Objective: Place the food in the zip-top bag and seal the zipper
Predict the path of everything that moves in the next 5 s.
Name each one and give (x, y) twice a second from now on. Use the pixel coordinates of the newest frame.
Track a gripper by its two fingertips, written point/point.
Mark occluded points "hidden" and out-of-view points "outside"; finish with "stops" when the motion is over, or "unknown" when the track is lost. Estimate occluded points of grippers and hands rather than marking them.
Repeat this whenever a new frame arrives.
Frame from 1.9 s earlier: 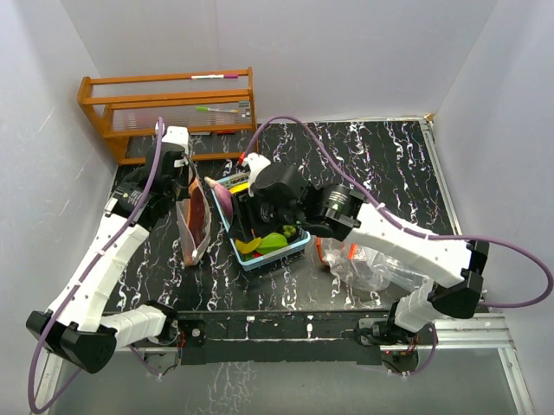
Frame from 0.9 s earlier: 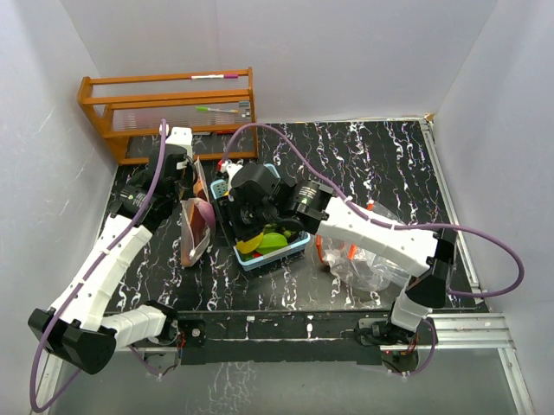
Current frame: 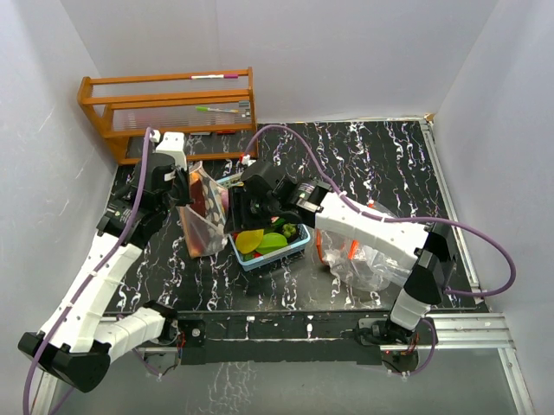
clear zip-top bag with white dots: (203, 213) (199, 214) (198, 216) (197, 218) (195, 219) (193, 220) stops
purple toy eggplant: (224, 203) (206, 201) (197, 215) (193, 237) (190, 242) (188, 243) stops
orange and dark red food slice: (197, 211) (195, 219) (196, 220) (198, 218) (197, 219) (195, 219) stops
yellow-orange mango: (248, 207) (248, 207) (248, 207) (248, 207) (248, 206) (247, 206) (248, 203) (250, 196) (250, 195) (246, 202) (245, 205)
robot's right gripper: (226, 230)/(241, 229) (202, 220)/(216, 218) (195, 226)/(222, 222) (220, 222)/(250, 215) (248, 196)/(279, 191) (240, 209)/(268, 201) (240, 210)/(260, 204) (246, 204)/(261, 200) (252, 193)/(268, 189) (247, 197)/(272, 191) (241, 222)/(267, 213)

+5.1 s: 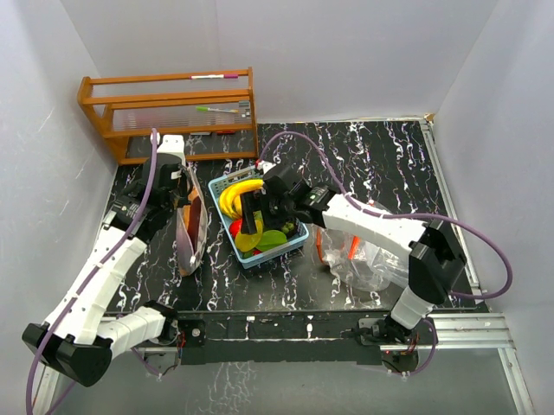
yellow star fruit: (248, 235) (249, 228) (250, 220) (252, 210) (257, 199) (258, 196) (258, 196) (258, 195) (258, 190) stops
watermelon slice: hidden hidden hidden (274, 209) (274, 209) (274, 209) hidden hidden (273, 197) (273, 197) hidden
robot's right gripper: (243, 229)/(270, 222) (238, 233)/(264, 232) (244, 229)/(258, 228) (253, 197)/(266, 197) (248, 192)/(272, 191) (231, 213)/(255, 212) (239, 227)/(263, 225) (246, 232)/(271, 228) (249, 233)/(265, 231) (254, 230)/(258, 229) (245, 218)/(254, 217)

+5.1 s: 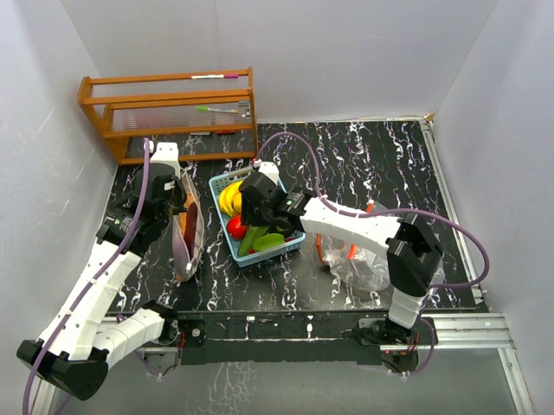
light blue plastic basket: (257, 214) (255, 213) (251, 210) (250, 210) (261, 218) (266, 221) stops
green leafy vegetable: (253, 231) (249, 230) (244, 228) (244, 228) (262, 233) (271, 238) (270, 239) (271, 239) (269, 232) (271, 216) (279, 188)
green star fruit: (268, 242) (265, 241) (260, 239) (257, 239) (283, 241) (294, 241) stops
yellow banana bunch: (235, 196) (233, 194) (231, 191) (230, 191) (238, 202) (241, 206) stops
yellow-orange mango: (243, 202) hidden hidden (237, 197) (247, 208) (252, 213) (251, 212) (251, 212) (249, 213) (251, 215) (257, 218)
red toy apple: (237, 227) (234, 224) (230, 222) (231, 221) (247, 227) (253, 231) (253, 231) (253, 233) (249, 229) (254, 229) (270, 239)
red chili pepper: (269, 244) (266, 242) (262, 240) hidden (287, 246) (286, 247) (285, 248) (285, 248) (282, 247) stops
watermelon slice: hidden hidden (270, 195) (271, 195) hidden hidden hidden (280, 202) hidden hidden (267, 206)
robot's right gripper: (243, 218)/(256, 218) (251, 231)/(267, 230) (245, 230)/(267, 228) (246, 227)/(249, 226) (270, 234)/(272, 233) (269, 222)/(271, 222) (261, 242)/(284, 239) (259, 253)/(281, 251) (267, 248)/(279, 247) (272, 238)/(285, 237) (274, 218)/(286, 219)

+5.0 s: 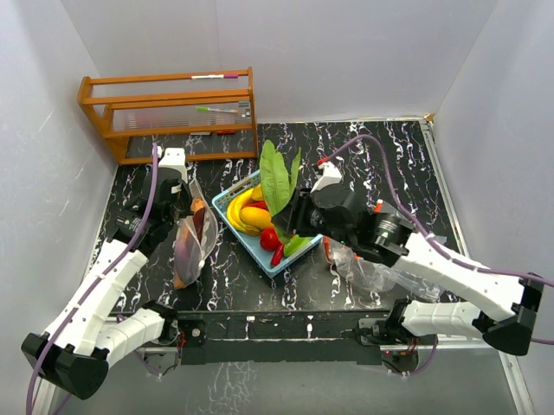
orange and dark red food slice: (192, 238) (193, 238) (193, 238) (192, 239) (191, 239) (191, 239) (191, 239) (191, 239) (187, 243) (186, 245) (183, 246)
green leafy vegetable: (279, 188) (268, 214) (275, 222) (279, 230) (282, 233) (282, 192) (242, 177) (228, 172) (215, 195) (205, 214) (200, 227)
robot's right gripper: (274, 218)/(285, 219) (255, 237)/(276, 240) (260, 218)/(289, 221) (269, 215)/(297, 218) (282, 218)/(290, 219) (282, 183)/(288, 184) (235, 176)/(240, 175) (222, 173)/(228, 172) (208, 198)/(214, 196) (199, 223)/(205, 220) (196, 231)/(201, 228)

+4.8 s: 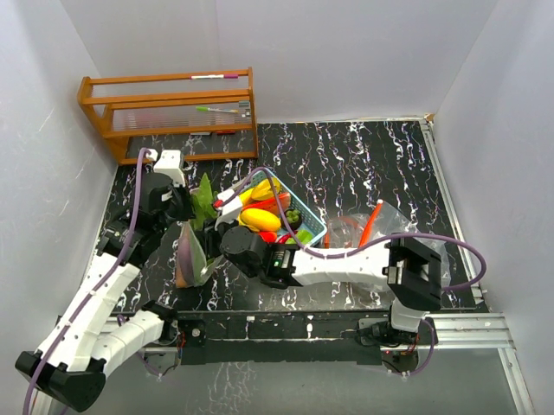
clear zip-top bag with white dots: (196, 240) (192, 244) (195, 247) (214, 253) (222, 252) (208, 249) (210, 248) (203, 242) (195, 235) (191, 233) (191, 232)
purple toy eggplant: (185, 257) (182, 256) (185, 256) (203, 266) (211, 267) (201, 262) (200, 263) (190, 258) (180, 252) (174, 250) (175, 248)
orange and dark red food slice: (185, 246) (180, 247) (181, 249) (202, 261) (212, 264) (201, 263) (200, 264) (191, 254) (182, 243) (178, 238) (178, 237)
green leafy vegetable: (201, 223) (200, 234) (203, 244) (216, 249) (224, 248) (221, 240) (217, 239) (208, 234) (199, 228) (194, 225) (195, 224)
robot's left gripper: (191, 197)/(192, 197) (190, 200)/(191, 200) (196, 205)/(197, 205) (196, 199)/(197, 200) (204, 203)/(205, 203) (201, 201)/(202, 201) (197, 203)/(198, 203) (174, 193)/(175, 193) stops
robot's right gripper: (196, 230)/(202, 228) (201, 228)/(207, 226) (195, 233)/(209, 228) (202, 241)/(227, 230) (209, 228)/(236, 218) (206, 225)/(235, 219) (218, 206)/(247, 201) (269, 198)/(295, 198) (279, 224)/(305, 220) (287, 236)/(314, 231) (283, 243)/(307, 239)

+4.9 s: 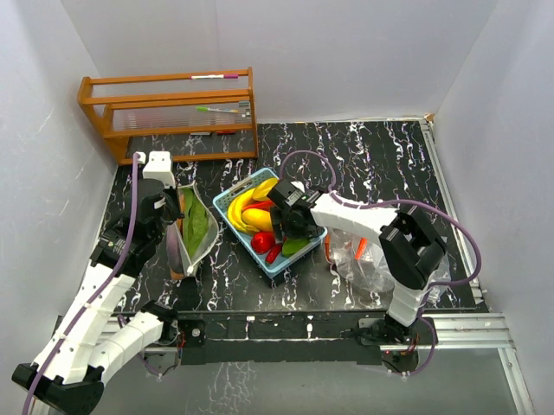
light blue plastic basket: (269, 222) (284, 239) stops
yellow star fruit: (266, 189) (285, 205) stops
green star fruit: (296, 245) (298, 266) (293, 244) (285, 225) (269, 225) (263, 226) stops
yellow banana bunch: (241, 210) (256, 222) stops
yellow-orange mango: (261, 220) (273, 236) (275, 237) (277, 238) (279, 239) stops
red toy apple: (263, 242) (270, 257) stops
red chili pepper: (280, 246) (289, 263) (292, 263) (294, 263) stops
watermelon slice: (270, 205) (280, 223) (281, 224) (282, 224) (283, 226) (284, 227) (284, 227) (285, 225) stops
crumpled clear bags with orange zippers: (383, 252) (392, 257) stops
robot's right gripper: (283, 242)/(308, 237) (290, 263)/(304, 260) (289, 247)/(299, 246) (278, 211)/(288, 210) (262, 206)/(275, 205) (263, 206)/(281, 204) (288, 249)/(308, 242) (293, 264)/(311, 255) (298, 270)/(315, 261) (303, 261)/(306, 260) (292, 255)/(307, 256)

